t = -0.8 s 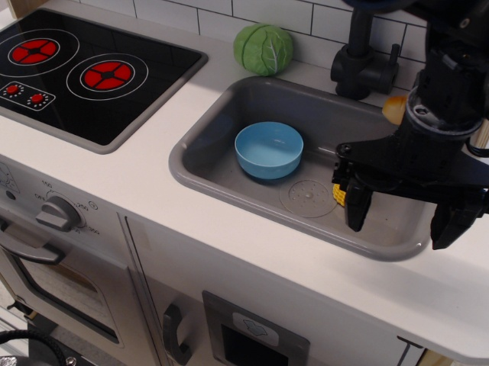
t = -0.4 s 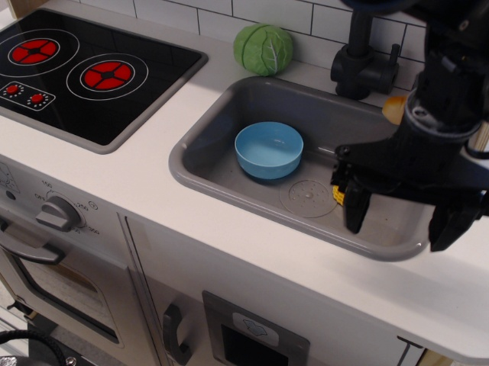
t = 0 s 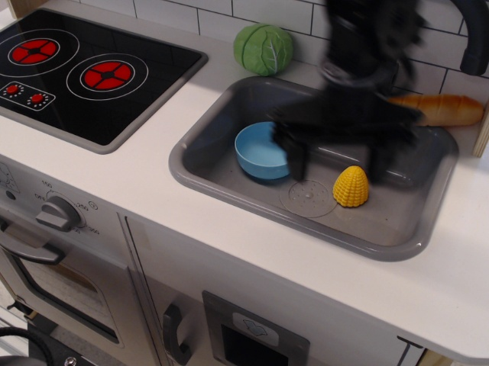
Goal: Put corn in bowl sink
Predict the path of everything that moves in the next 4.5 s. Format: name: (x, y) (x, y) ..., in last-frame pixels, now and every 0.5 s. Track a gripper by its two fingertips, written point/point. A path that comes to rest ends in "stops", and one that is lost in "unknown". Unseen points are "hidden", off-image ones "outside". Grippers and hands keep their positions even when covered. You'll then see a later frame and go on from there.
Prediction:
yellow toy corn: (351, 188) (351, 188) (350, 188) (349, 188) (347, 188) (331, 175) (305, 153) (278, 130) (275, 140) (261, 147)
black robot gripper: (298, 181)/(374, 182) (315, 179)/(384, 176) (326, 182)/(386, 176) (326, 190)/(377, 185) (327, 198)/(369, 194) (311, 189)/(350, 184) (285, 168)/(324, 162) (258, 147)/(298, 139) (257, 141)/(303, 129) (257, 140)/(308, 127)

